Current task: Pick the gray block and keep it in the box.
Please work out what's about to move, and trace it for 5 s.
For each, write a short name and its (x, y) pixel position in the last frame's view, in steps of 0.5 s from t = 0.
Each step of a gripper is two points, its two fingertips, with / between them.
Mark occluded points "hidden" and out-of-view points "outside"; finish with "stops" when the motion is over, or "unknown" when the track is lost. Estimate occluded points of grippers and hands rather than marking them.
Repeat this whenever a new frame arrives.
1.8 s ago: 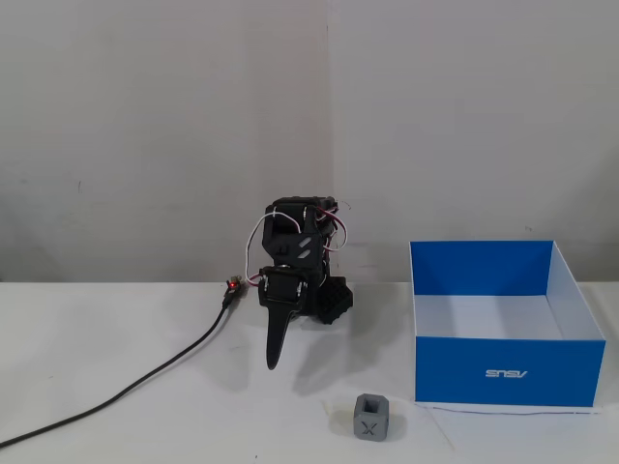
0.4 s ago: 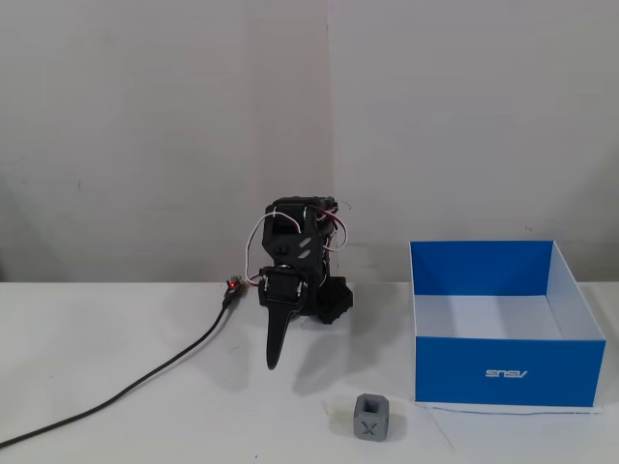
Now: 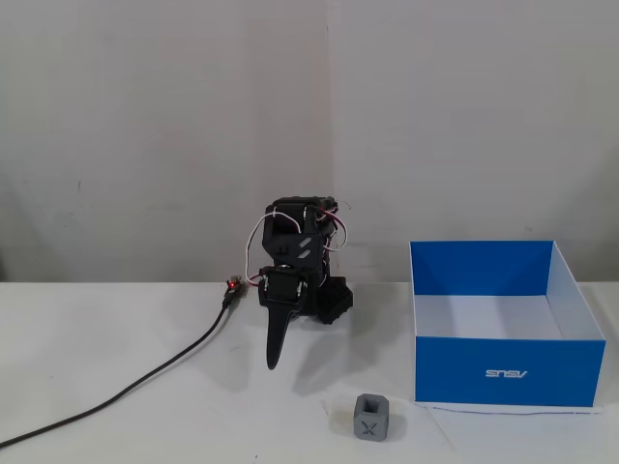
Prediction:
gripper: (276, 371)/(276, 371) (281, 368)/(281, 368) (293, 363)/(293, 363) (300, 351)/(300, 351) (316, 352)/(316, 352) (333, 359)/(333, 359) (355, 367)/(355, 368) (363, 379)/(355, 392) (371, 392)/(360, 415) (378, 397)/(368, 423) (378, 404)/(367, 434)

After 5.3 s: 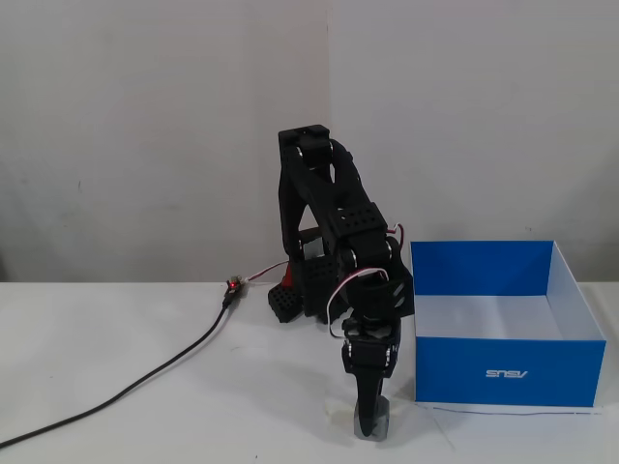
gray block: (371, 418) (371, 412) (361, 413) (387, 366) (423, 311) (462, 253) (455, 288) (436, 346) stops
gripper: (379, 408)/(370, 433) (379, 408)/(373, 424) (369, 409)/(362, 425) (386, 372)/(383, 386) (438, 292)/(448, 297) (461, 249)/(478, 250) (461, 253)/(501, 256) (442, 267)/(453, 267) (375, 307)/(379, 308) (304, 326)/(304, 326) (270, 347)/(270, 347)

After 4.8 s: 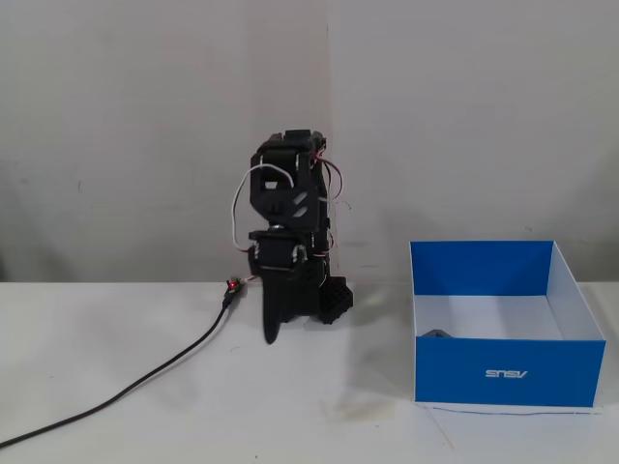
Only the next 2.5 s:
gripper: (278, 343)/(277, 344) (273, 348)/(273, 348) (277, 358)/(277, 358) (284, 370)/(284, 370) stops

